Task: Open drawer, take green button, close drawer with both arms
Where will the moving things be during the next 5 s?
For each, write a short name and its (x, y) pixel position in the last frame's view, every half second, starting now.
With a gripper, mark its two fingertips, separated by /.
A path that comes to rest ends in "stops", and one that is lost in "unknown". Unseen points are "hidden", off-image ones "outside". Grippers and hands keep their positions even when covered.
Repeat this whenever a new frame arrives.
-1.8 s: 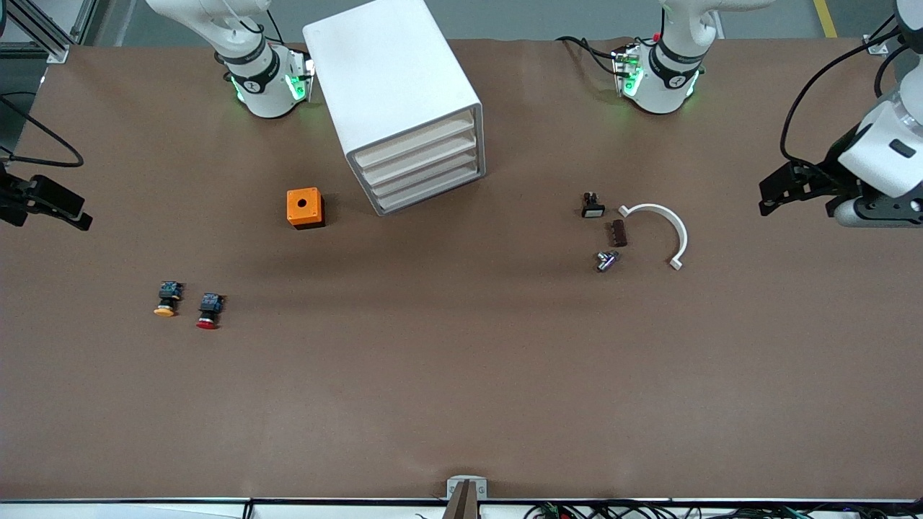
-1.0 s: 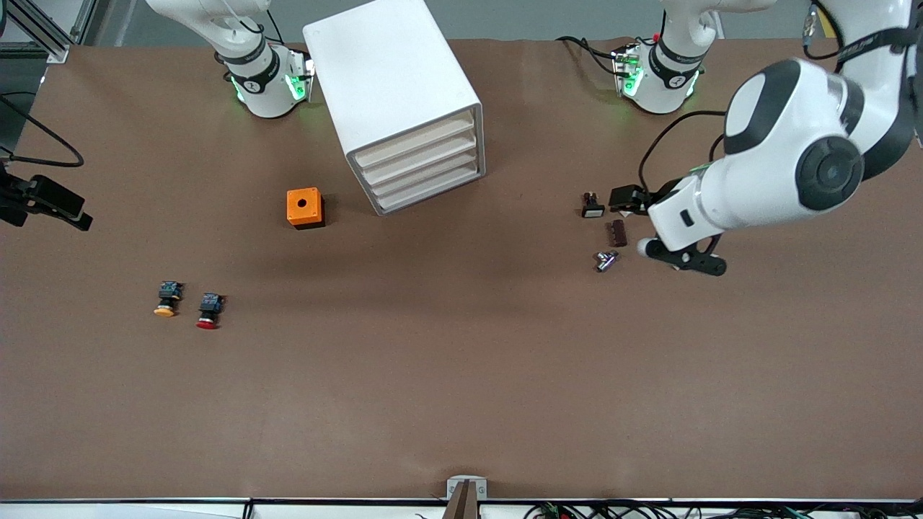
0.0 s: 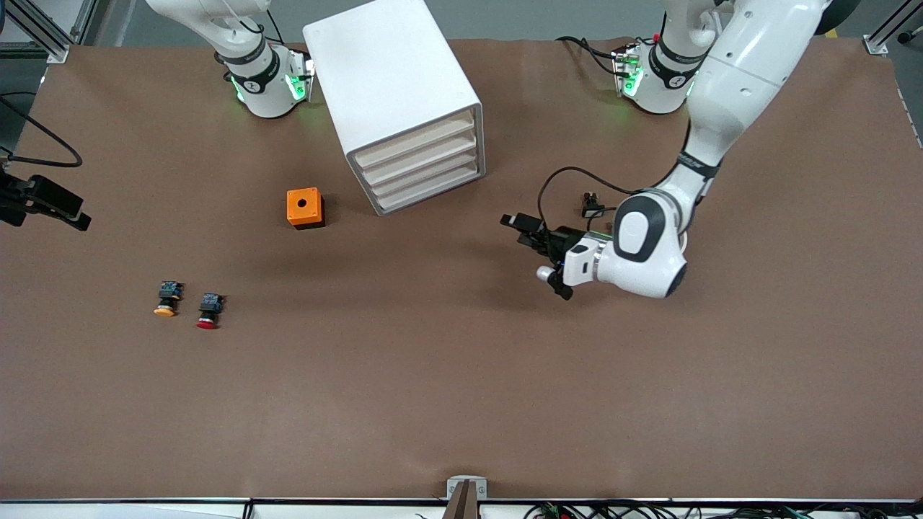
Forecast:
white drawer: (405, 140) (405, 140) (405, 140) (405, 140) (405, 140) (405, 140) (405, 140) (414, 159) (428, 185) (436, 199) (437, 203)
green push button: hidden hidden hidden hidden hidden hidden hidden (418, 177) (428, 198) (437, 211) (440, 215)
robot's left gripper: (501, 220)/(517, 238) (454, 196)/(465, 215) (440, 188)/(447, 203) (426, 176)/(432, 187) (417, 168)/(423, 179) (417, 171)/(420, 176) (417, 172)/(419, 175) (425, 195)/(427, 198) (436, 224)/(438, 227) (449, 239)/(455, 246) (479, 264)/(499, 275)
robot's right gripper: (25, 221)/(85, 225) (25, 221)/(85, 225) (24, 221)/(84, 225) (23, 221)/(84, 225) (22, 221)/(83, 225) (22, 221)/(83, 225) (22, 221)/(83, 226) (24, 221)/(84, 226) (36, 225)/(96, 228) (79, 245)/(137, 247) (136, 250)/(189, 261)

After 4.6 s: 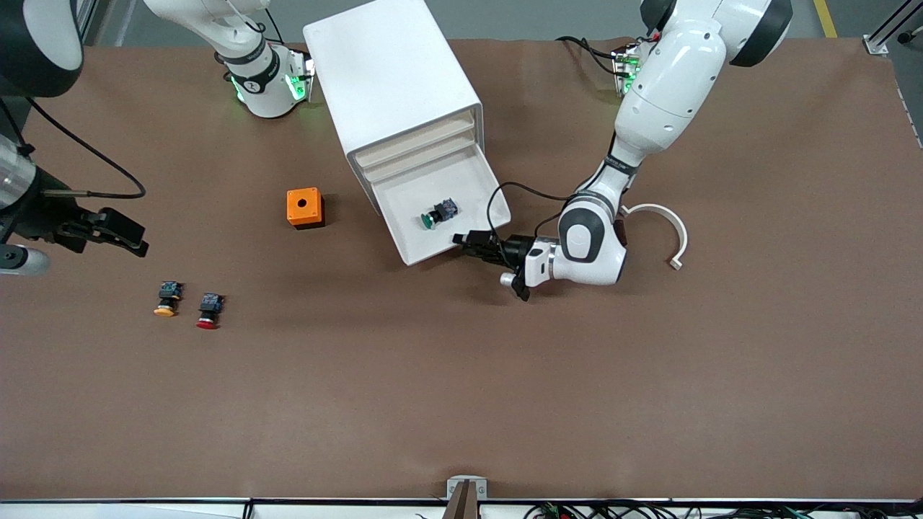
green push button: (438, 213) (440, 215) (440, 215) (440, 215) (440, 215) (440, 215) (440, 215) (440, 215) (440, 215) (418, 219) (377, 227)
robot's left gripper: (452, 240)/(460, 248) (485, 269)/(508, 280) (522, 294)/(558, 306) (571, 311)/(612, 325) (568, 311)/(610, 315) (570, 313)/(611, 311) (570, 317)/(608, 305) (548, 311)/(583, 292) (534, 303)/(569, 285) (524, 297)/(559, 279) (507, 288)/(542, 271)
robot's right gripper: (85, 247)/(143, 251) (151, 248)/(202, 261) (269, 219)/(310, 247) (349, 204)/(380, 238) (390, 198)/(417, 231) (403, 196)/(428, 228) (426, 195)/(449, 226) (423, 197)/(446, 227) (426, 197)/(448, 225) (433, 206)/(444, 220) (429, 203)/(441, 217)

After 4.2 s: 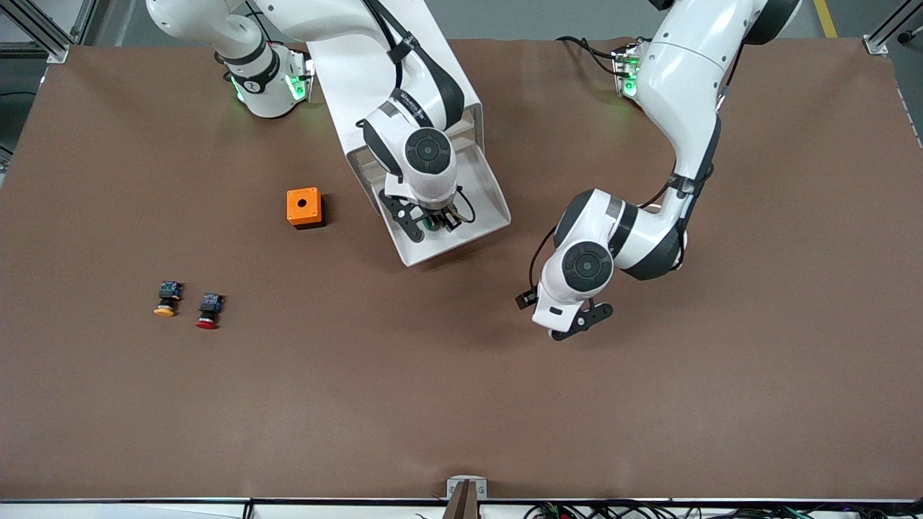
white drawer: (437, 203) (437, 203) (437, 203) (436, 202) (433, 195) (428, 184) (419, 167) (410, 150) (405, 140) stops
green push button: (440, 215) (399, 222) (358, 230) (316, 243) (269, 279) (240, 305) (244, 311) (249, 317) stops
robot's left gripper: (528, 300)/(563, 282) (514, 292)/(549, 274) (497, 284)/(532, 268) (470, 267)/(505, 250) (449, 254)/(484, 238) (433, 238)/(467, 222) (419, 218)/(452, 202) (404, 204)/(437, 190) (394, 199)/(427, 183) (397, 216)/(430, 199) (465, 289)/(502, 277)
robot's right gripper: (429, 201)/(446, 223) (435, 207)/(446, 220) (406, 203)/(419, 218) (296, 237)/(315, 247) (225, 280)/(245, 284) (224, 311)/(243, 312) (229, 320)/(248, 321) (240, 316)/(257, 317) (243, 316)/(261, 317) (225, 320)/(263, 323) (194, 305)/(236, 308)

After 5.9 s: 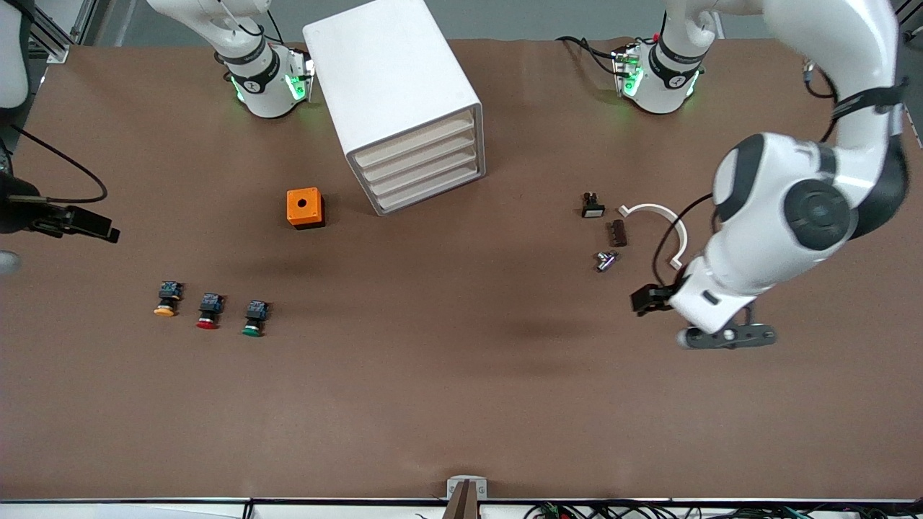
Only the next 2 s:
robot's left gripper: (641, 312)/(691, 310) (720, 265)/(776, 264) (792, 202)/(855, 199) (792, 189)/(857, 186) (784, 187)/(849, 186)
robot's right gripper: (64, 232)/(115, 236) (38, 213)/(95, 216) (23, 205)/(82, 208) stops

